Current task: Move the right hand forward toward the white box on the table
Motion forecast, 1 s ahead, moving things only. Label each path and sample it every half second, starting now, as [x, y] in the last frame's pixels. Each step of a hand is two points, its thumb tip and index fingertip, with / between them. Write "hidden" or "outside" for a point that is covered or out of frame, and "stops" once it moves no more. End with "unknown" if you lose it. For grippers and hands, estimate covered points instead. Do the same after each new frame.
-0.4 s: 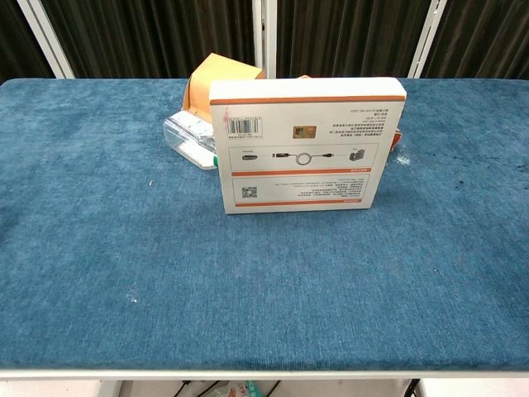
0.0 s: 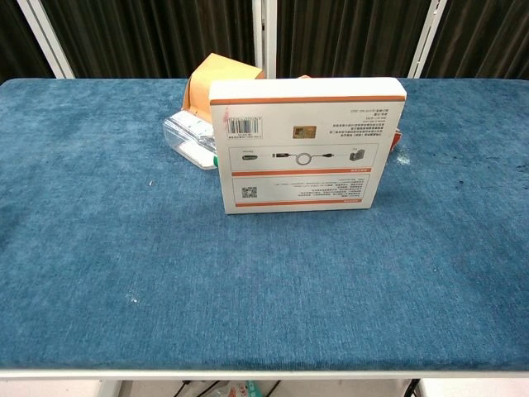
right robot hand: outside [468, 147]/[437, 36] [341, 117]/[332, 74]

